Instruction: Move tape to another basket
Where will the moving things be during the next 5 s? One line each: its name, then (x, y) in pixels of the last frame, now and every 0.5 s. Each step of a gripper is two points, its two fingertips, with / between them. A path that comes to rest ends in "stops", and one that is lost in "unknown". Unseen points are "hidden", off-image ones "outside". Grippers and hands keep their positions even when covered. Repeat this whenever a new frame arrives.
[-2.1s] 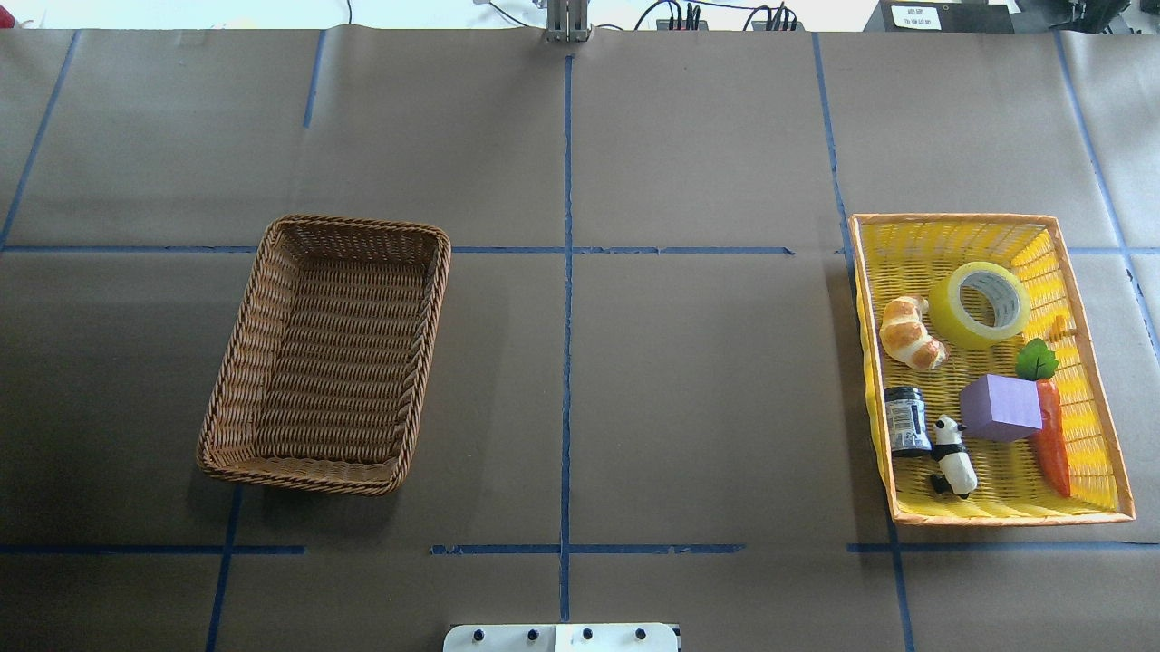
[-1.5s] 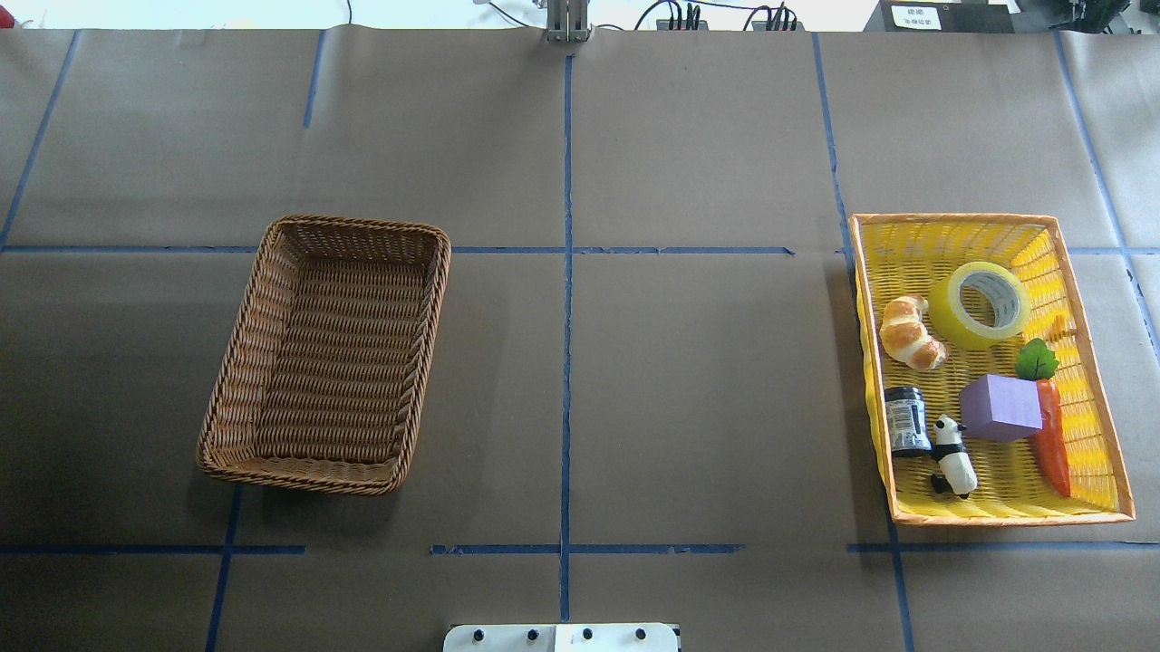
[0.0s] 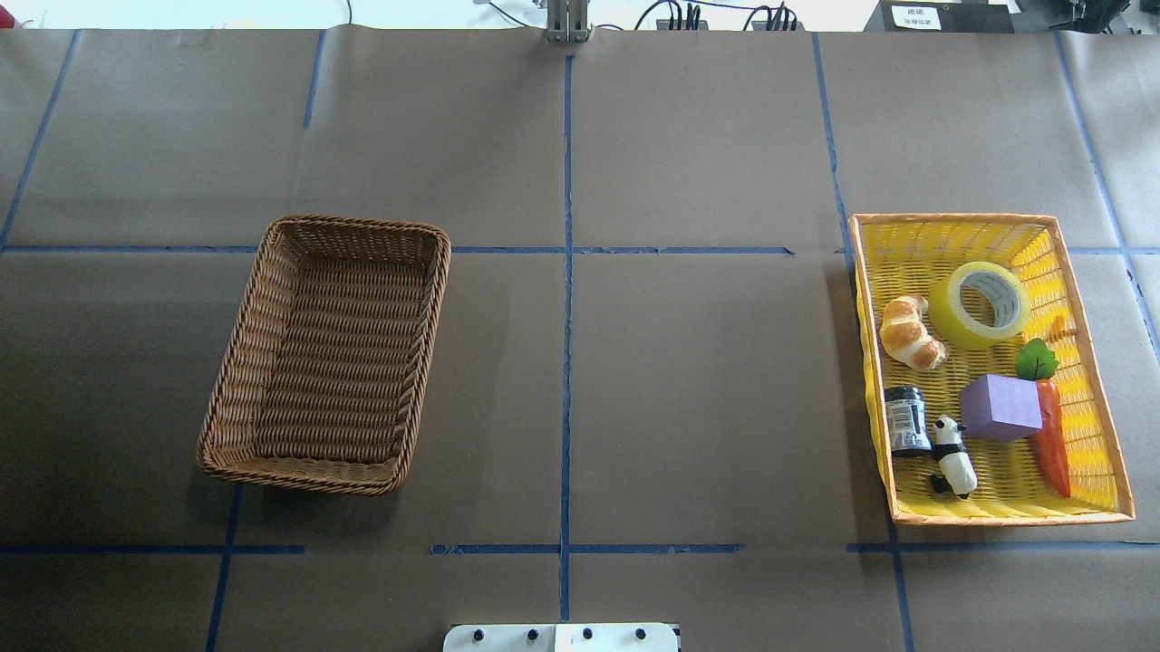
yellow tape roll: (979, 304) (979, 304) (979, 304) (979, 304) (979, 304) (979, 304) (979, 304) (979, 304) (979, 304) (983, 291) (989, 269)
robot's right gripper: outside outside (1116, 230)/outside (1034, 258)/(1095, 256) (991, 273)/(1048, 268) (984, 275)/(1041, 270) (983, 287)/(1039, 280) (978, 299)/(1034, 292) (975, 304)/(1029, 296) (996, 298)/(1009, 297) (1032, 279)/(1043, 278)

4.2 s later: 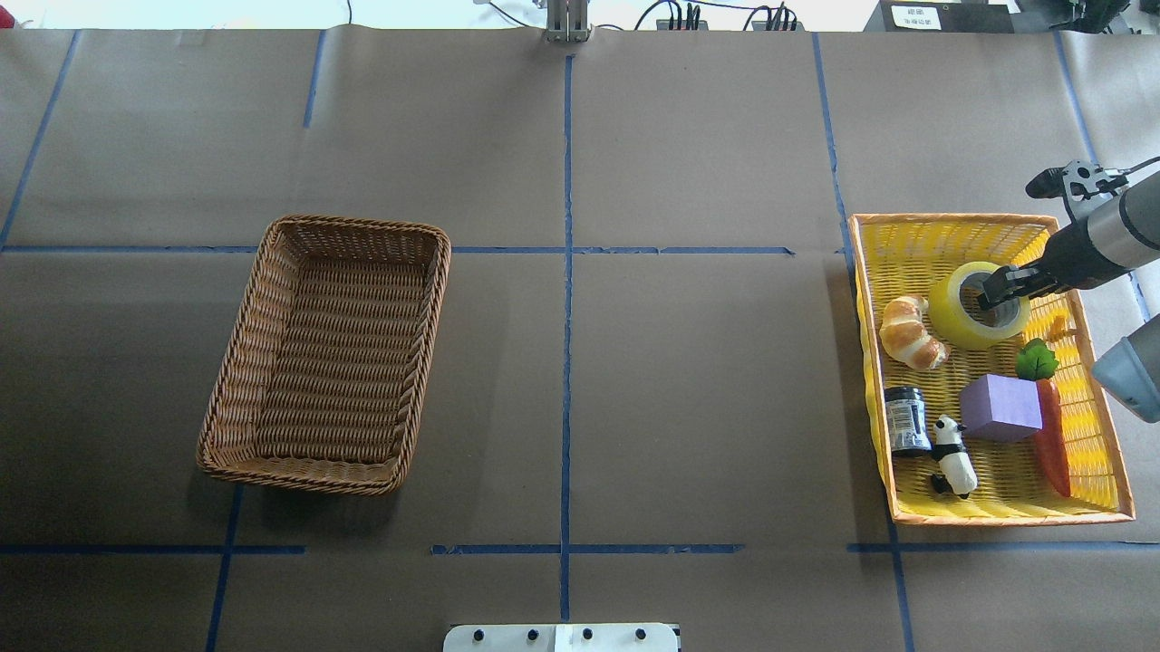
yellow tape roll: (979, 304) (985, 282) (992, 259) (899, 265) (774, 280) (680, 312) (636, 344) (602, 366) (565, 386) (551, 417) (545, 434)
robot's left gripper: outside outside outside outside (41, 252)/(97, 243) (149, 275)/(192, 247) (223, 283)/(248, 237) (352, 324)/(356, 252) (422, 366)/(407, 284) (481, 407)/(466, 323) (517, 424)/(505, 340)
robot's right gripper: (980, 304)/(1016, 299) (1011, 289)/(1022, 288) (1027, 268)/(1038, 267) (928, 212)/(939, 215) (785, 264)/(795, 270) (694, 335)/(703, 343) (651, 361)/(657, 369) (595, 383)/(600, 391) (569, 404)/(573, 411) (558, 433)/(562, 440) (553, 449)/(557, 456)

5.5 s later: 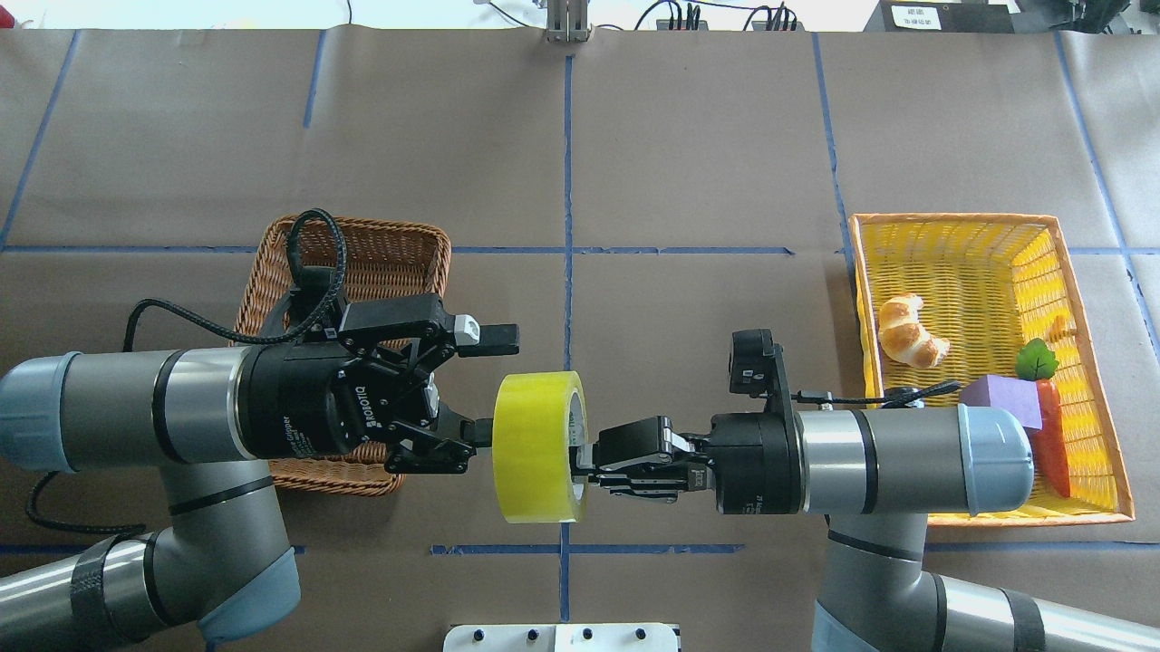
yellow tape roll: (540, 447) (538, 439) (537, 431) (534, 433) (517, 423) (480, 377) (447, 318) (418, 284) (379, 289) (340, 294) (340, 338)
robot's left gripper: (529, 427)/(521, 343) (545, 422)/(538, 342) (555, 413)/(551, 359) (560, 398)/(559, 380) (548, 392)/(548, 374) (501, 346)/(501, 327) (472, 275)/(475, 258) (448, 251)/(457, 239) (418, 253)/(430, 246) (373, 275)/(387, 273) (378, 342)/(392, 341)
robot's right gripper: (549, 461)/(553, 468) (547, 463)/(551, 469) (541, 458)/(548, 471) (548, 440)/(565, 475) (551, 439)/(567, 475) (557, 434)/(573, 470) (570, 371)/(587, 409) (588, 291)/(629, 319) (650, 242)/(714, 250) (758, 214)/(828, 206) (916, 171)/(981, 159)

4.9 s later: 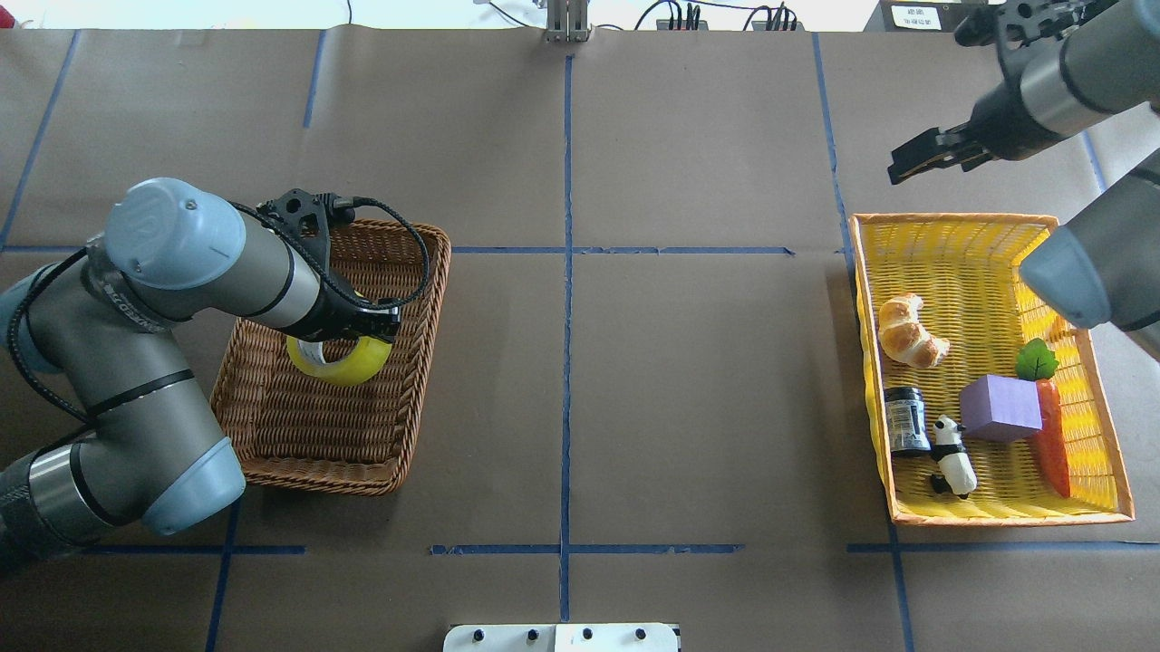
robot's left gripper: (377, 332)/(391, 331) (371, 358)/(385, 358) (362, 354)/(379, 354) (317, 339)/(373, 340) (234, 297)/(311, 305) (54, 237)/(130, 256) outside outside outside outside outside
robot's right gripper: (889, 178)/(956, 166) (986, 163)/(1048, 151) (1014, 167)/(1075, 155) (1032, 173)/(1092, 160) (1075, 185)/(1134, 167) outside outside outside outside stops

